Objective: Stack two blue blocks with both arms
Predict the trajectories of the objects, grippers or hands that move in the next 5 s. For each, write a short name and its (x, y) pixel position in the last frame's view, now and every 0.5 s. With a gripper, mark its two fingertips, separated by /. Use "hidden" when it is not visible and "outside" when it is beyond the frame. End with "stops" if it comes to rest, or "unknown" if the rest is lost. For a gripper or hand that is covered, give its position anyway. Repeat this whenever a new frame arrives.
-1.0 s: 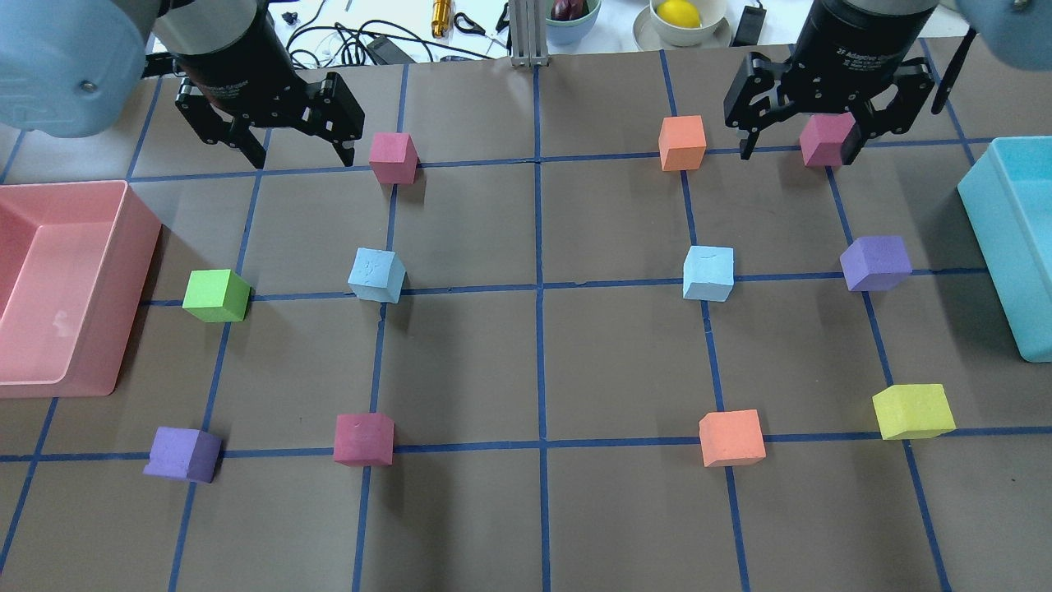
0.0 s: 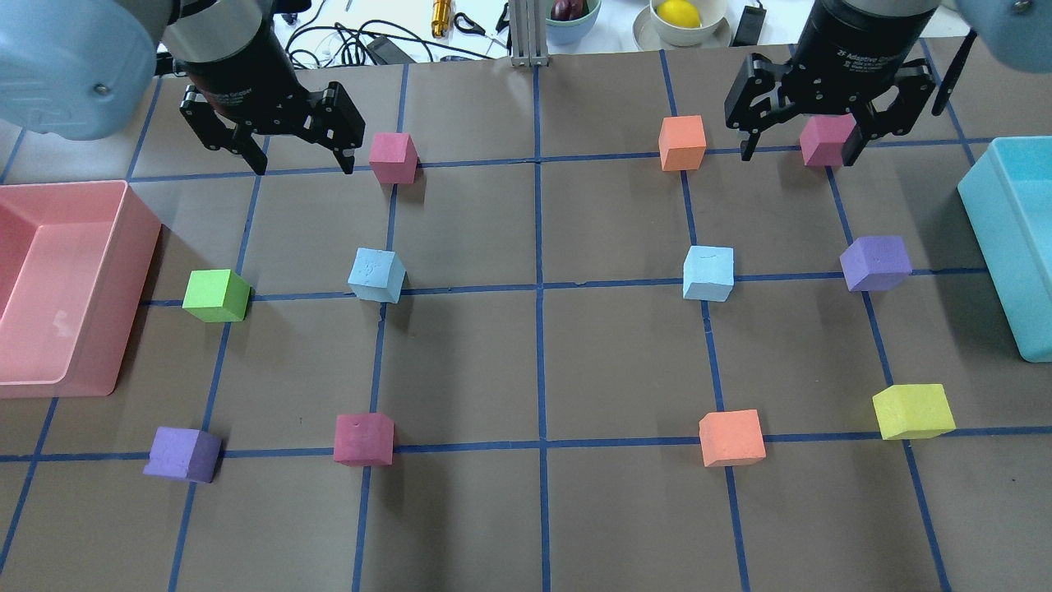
light blue block: (376, 275) (376, 275) (376, 275) (376, 275) (376, 275) (376, 275) (376, 275) (376, 273) (376, 269) (376, 265) (372, 243)
light blue block: (708, 273) (708, 273) (708, 273) (708, 273) (709, 273) (710, 273) (692, 246) (652, 230) (600, 229) (549, 229) (540, 238)
robot's left gripper: (270, 170)/(349, 169) (309, 208)/(377, 208) (344, 261)/(403, 262) (353, 269)/(410, 270) (350, 273)/(406, 275) (348, 272)/(404, 274) (350, 273)/(405, 275) (355, 275)/(401, 276) (364, 274)/(395, 275) (363, 265)/(395, 266) (359, 240)/(392, 241)
robot's right gripper: (747, 155)/(840, 160) (748, 159)/(840, 164) (729, 177)/(809, 181) (699, 217)/(765, 221) (687, 265)/(747, 270) (686, 271)/(740, 276) (689, 250)/(725, 253) (612, 215)/(648, 217) (534, 216)/(567, 216) (525, 227)/(557, 227) (527, 242)/(559, 242)

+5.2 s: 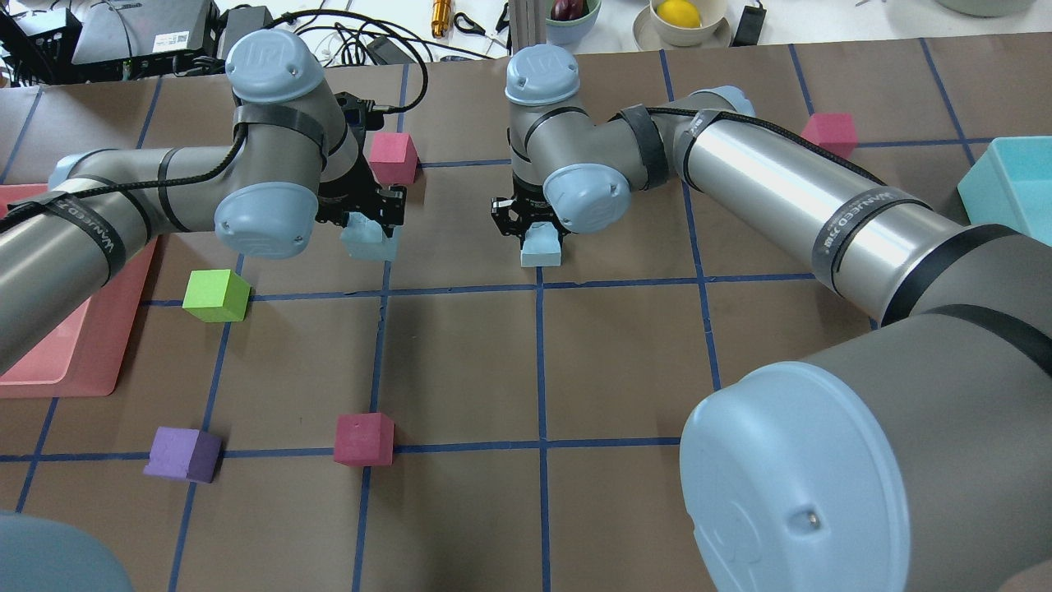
light blue block: (370, 235) (368, 220) (378, 205) (424, 189) (475, 194) (524, 209) (533, 217) stops
robot's left gripper: (356, 232)/(390, 233) (354, 217)/(388, 217) (360, 202)/(394, 201) (403, 186)/(438, 182) (472, 193)/(506, 187) (507, 207)/(540, 202) (518, 216)/(550, 210) (514, 219)/(558, 212) (503, 187)/(564, 177) (369, 140)/(442, 139) (273, 194)/(354, 196)
robot's right gripper: (527, 244)/(559, 244) (519, 238)/(569, 237) (544, 197)/(603, 199) (645, 155)/(715, 161) (681, 147)/(760, 156) (690, 149)/(770, 154) (700, 149)/(780, 150) (722, 153)/(805, 155) (727, 157)/(812, 161) (732, 183)/(818, 186) (740, 185)/(827, 186)

